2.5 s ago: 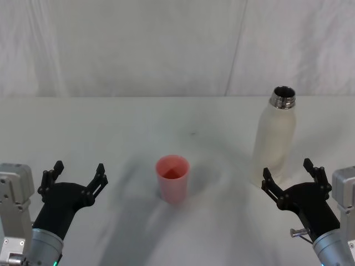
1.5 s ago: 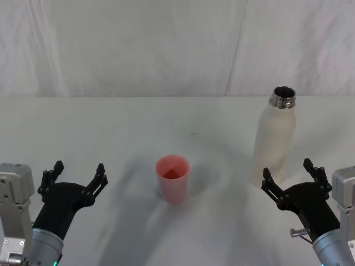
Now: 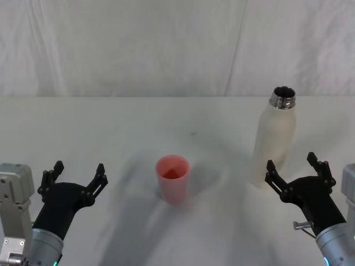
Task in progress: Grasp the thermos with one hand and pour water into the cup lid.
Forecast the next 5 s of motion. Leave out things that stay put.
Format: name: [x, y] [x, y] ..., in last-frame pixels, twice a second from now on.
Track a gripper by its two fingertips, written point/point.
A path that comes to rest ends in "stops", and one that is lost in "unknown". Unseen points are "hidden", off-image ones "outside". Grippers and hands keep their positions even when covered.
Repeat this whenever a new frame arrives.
robot's right gripper: [270, 161]/[308, 155] [266, 157]/[303, 152] [263, 155]/[298, 150] [258, 153]/[293, 147] [257, 148]/[291, 143] [255, 144]/[289, 138] [257, 141]/[290, 136] [255, 138]/[288, 133] [252, 135]/[285, 129] stops

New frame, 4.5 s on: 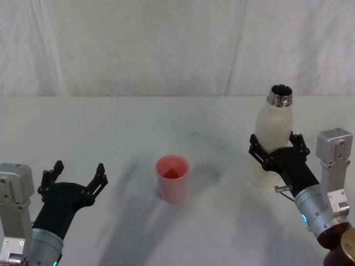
cream thermos bottle: [273, 137] [273, 137] [261, 124] [250, 116] [235, 120] [224, 129] [222, 136] [221, 139] [222, 138] [225, 137] [226, 134]
robot's right gripper: [253, 135]/[285, 129] [253, 135]/[284, 129] [241, 126]/[274, 114] [231, 126]/[262, 105] [220, 134]/[246, 107] [211, 144]/[232, 114] [210, 150]/[227, 119] [206, 154]/[220, 124] [209, 152]/[223, 122] [211, 150]/[223, 121] [215, 146]/[225, 117]

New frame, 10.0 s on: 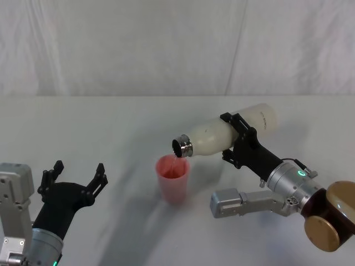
cream thermos bottle: [226, 131] [227, 128] [229, 117] [242, 111] [258, 115] [266, 125] [274, 136] [273, 140] [273, 142] stops
robot's right gripper: [215, 144]/[221, 117] [216, 143]/[223, 115] [217, 131]/[236, 102] [226, 119]/[256, 96] [240, 118]/[272, 102] [250, 126]/[283, 114] [254, 136]/[286, 127] [254, 140]/[286, 132] [253, 142]/[284, 133] stops

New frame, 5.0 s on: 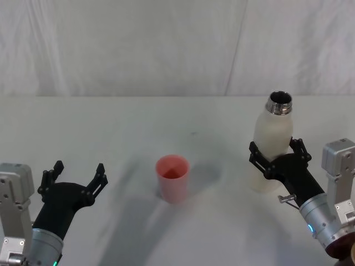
robot's right gripper: [252, 142]/[283, 134] [251, 143]/[284, 134] [251, 143]/[284, 134] [252, 144]/[284, 136] [253, 144]/[285, 136] [254, 146]/[287, 138] [255, 149]/[288, 141] [259, 149]/[292, 142] [261, 153]/[295, 146] [262, 160]/[296, 153] [264, 166]/[298, 159]

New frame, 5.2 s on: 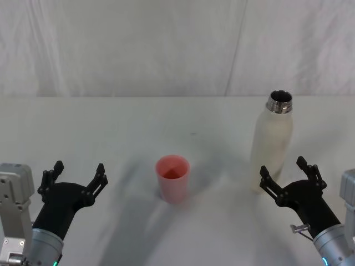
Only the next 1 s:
robot's right gripper: [263, 167]/[297, 159] [257, 172]/[292, 164] [259, 179]/[294, 171]

